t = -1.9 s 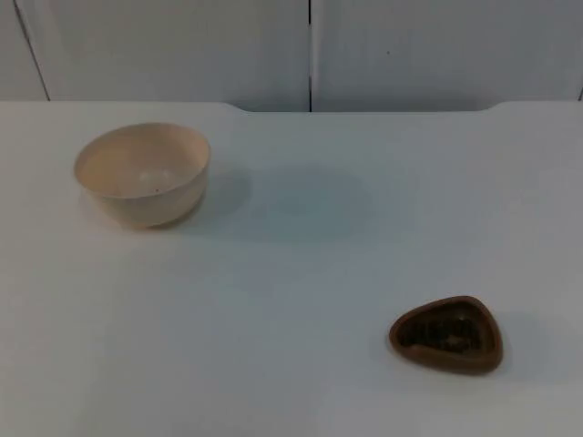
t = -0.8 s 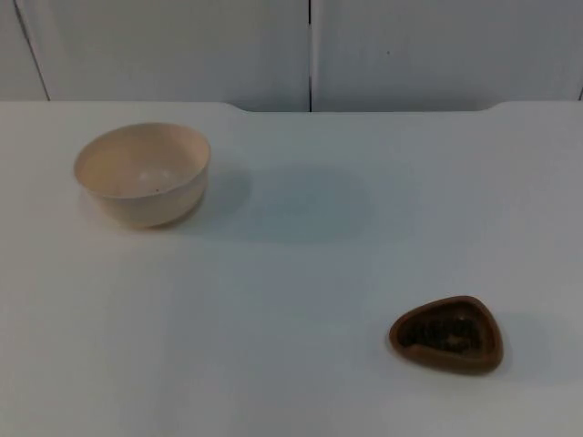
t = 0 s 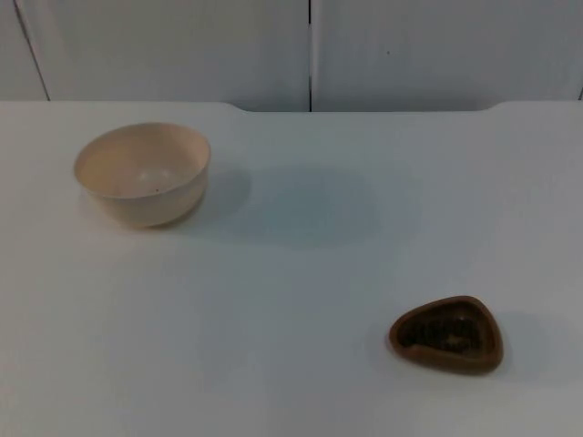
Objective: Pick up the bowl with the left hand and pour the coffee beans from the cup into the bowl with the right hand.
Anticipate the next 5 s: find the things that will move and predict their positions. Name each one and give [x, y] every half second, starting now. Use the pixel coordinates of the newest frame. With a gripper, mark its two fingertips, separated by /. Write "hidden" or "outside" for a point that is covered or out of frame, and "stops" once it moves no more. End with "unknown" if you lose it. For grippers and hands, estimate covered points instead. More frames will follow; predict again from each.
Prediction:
robot's left gripper: outside outside outside outside [22, 52]/[118, 44] [64, 91]/[151, 80] [23, 133]/[105, 104] [43, 172]/[119, 129] [53, 174]/[121, 123] [81, 198]/[140, 153] [59, 203]/[112, 156]

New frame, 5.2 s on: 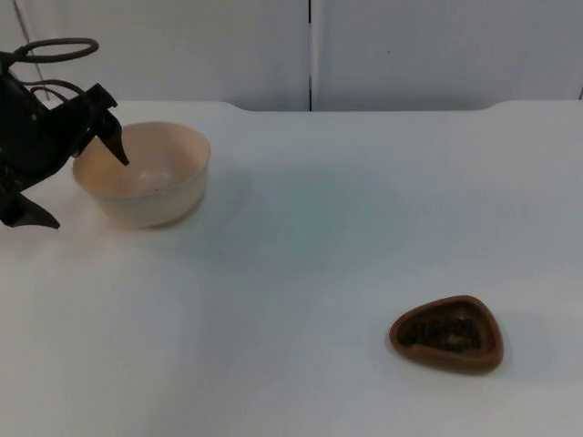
beige bowl: [142, 174] [142, 174] [141, 166] [141, 151] [155, 145] [186, 140] [224, 177] [232, 273] [289, 309] [276, 311] [270, 307]
robot's left gripper: [62, 215]/[114, 168] [68, 217]/[111, 179] [88, 199]/[93, 194] [91, 192]/[92, 191] [73, 167]/[73, 167] [98, 132]/[99, 132] [171, 174]/[172, 174] [162, 267]/[163, 267] [215, 283]/[216, 283] [200, 275]/[201, 275] [202, 289]/[203, 290]

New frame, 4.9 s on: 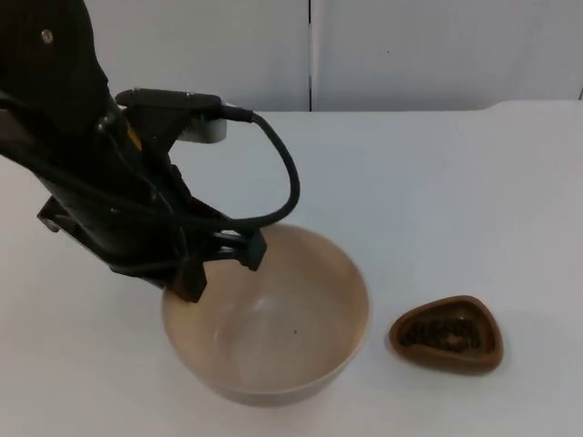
beige bowl: [266, 312] [287, 285] [277, 275] stops
robot's left gripper: [195, 291]/[196, 291] [214, 271]/[215, 271] [202, 264]/[203, 264] stops
robot's right gripper: outside outside outside outside outside [541, 243]/outside [519, 258]/outside [476, 242]/[570, 233] [470, 279]/[561, 269] [478, 324]/[559, 318] [471, 323]/[548, 319]

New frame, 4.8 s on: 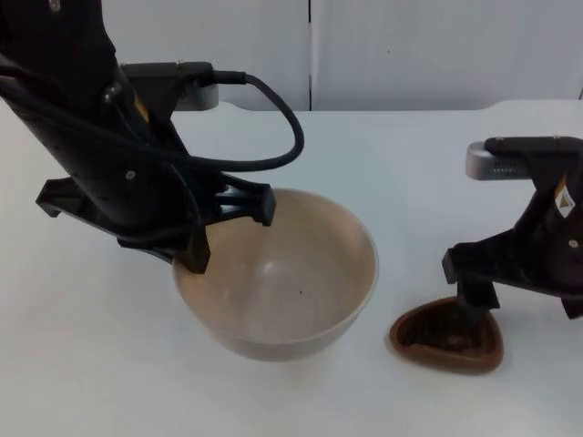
brown triangular cup: [448, 335] [448, 334] [448, 334] [452, 331] [462, 299] [477, 232] [519, 111] [552, 30] [521, 56] [440, 90] [385, 76]
coffee beans: [442, 335] [442, 334] [442, 334] [446, 331] [454, 301] [466, 237] [507, 118] [537, 39] [505, 65] [423, 99] [366, 89]
robot's right gripper: [473, 314]/[552, 312] [469, 328]/[544, 323] [470, 334]/[537, 329] [480, 332]/[513, 329] [486, 310]/[499, 310] [520, 236]/[533, 235] [577, 95]/outside outside outside [466, 85]/[480, 81] [405, 52]/[419, 45]

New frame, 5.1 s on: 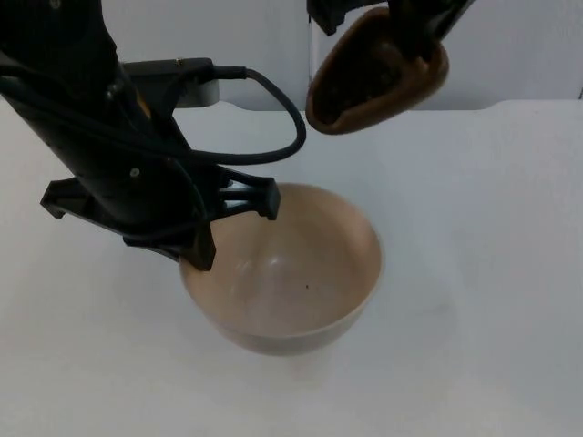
brown triangular cup: [378, 71] [370, 51] [371, 40] [359, 15] [321, 13] [314, 7] [309, 2] [318, 18] [347, 58] [389, 71] [412, 71]
coffee beans: [359, 86] [352, 71] [350, 66] [337, 47] [303, 132] [289, 232] [277, 313] [277, 314] [277, 314] [277, 314] [272, 318]
robot's right gripper: [405, 47]/[418, 39] [390, 13]/[401, 0] outside outside outside outside outside outside [347, 12]/outside [409, 36]/[419, 25] [424, 59]/[436, 53]

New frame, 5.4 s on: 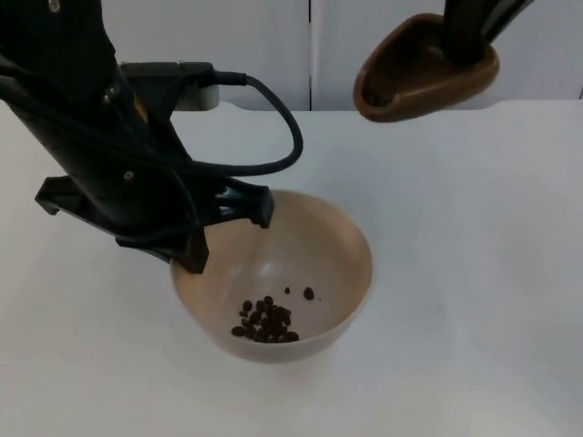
beige bowl: [271, 275] [203, 224] [185, 221] [188, 240] [185, 237] stops
brown triangular cup: [426, 69] [431, 45] [427, 124] [424, 211] [421, 281] [419, 294] stops
coffee beans: [267, 321] [208, 264] [194, 257] [195, 273] [193, 269] stops
robot's left gripper: [198, 262]/[199, 262] [133, 226]/[134, 225] [116, 233]/[116, 233] [128, 251]/[129, 250] [126, 243]/[126, 243] [123, 243]/[123, 242] [96, 249]/[148, 242] [87, 228]/[150, 219] [52, 101]/[123, 89] outside outside
robot's right gripper: [453, 51]/[464, 47] [457, 31]/[469, 29] [457, 116]/[468, 114] [453, 210]/[464, 210] [449, 279]/[460, 279] [447, 292]/[458, 292] [432, 295]/[472, 295] [419, 258]/[481, 258] [451, 85]/[521, 88] outside outside

